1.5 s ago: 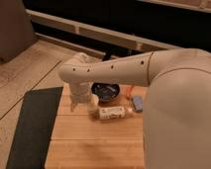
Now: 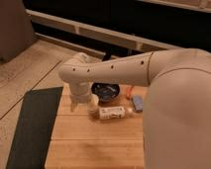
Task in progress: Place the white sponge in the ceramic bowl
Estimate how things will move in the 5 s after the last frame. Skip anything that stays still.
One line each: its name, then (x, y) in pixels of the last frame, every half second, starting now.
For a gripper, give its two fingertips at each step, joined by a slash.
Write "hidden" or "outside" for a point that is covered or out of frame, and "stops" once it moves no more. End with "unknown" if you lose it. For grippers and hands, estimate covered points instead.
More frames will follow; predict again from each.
robot's right gripper: (75, 111)/(95, 109) (75, 111)/(95, 108) (88, 96)/(107, 93) (99, 89)/(119, 86) (99, 89)/(118, 87) (118, 83)/(137, 82) (131, 81)/(149, 83) (132, 90)/(149, 92) (132, 91)/(149, 92) (136, 92)/(153, 91) (133, 97)/(149, 95)

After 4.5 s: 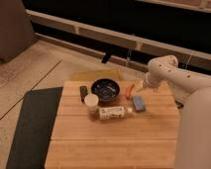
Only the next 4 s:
grey-blue sponge: (138, 103) (138, 103) (138, 103) (138, 103) (139, 103) (138, 98) (131, 86) (118, 85) (109, 86)
robot's right gripper: (136, 92)/(153, 91) (133, 97)/(149, 95) (131, 102)/(146, 100) (131, 103)/(144, 101) (136, 103)/(138, 103) (138, 92)/(139, 92) (130, 83)/(131, 83) (115, 81)/(116, 81) (105, 84)/(106, 84)

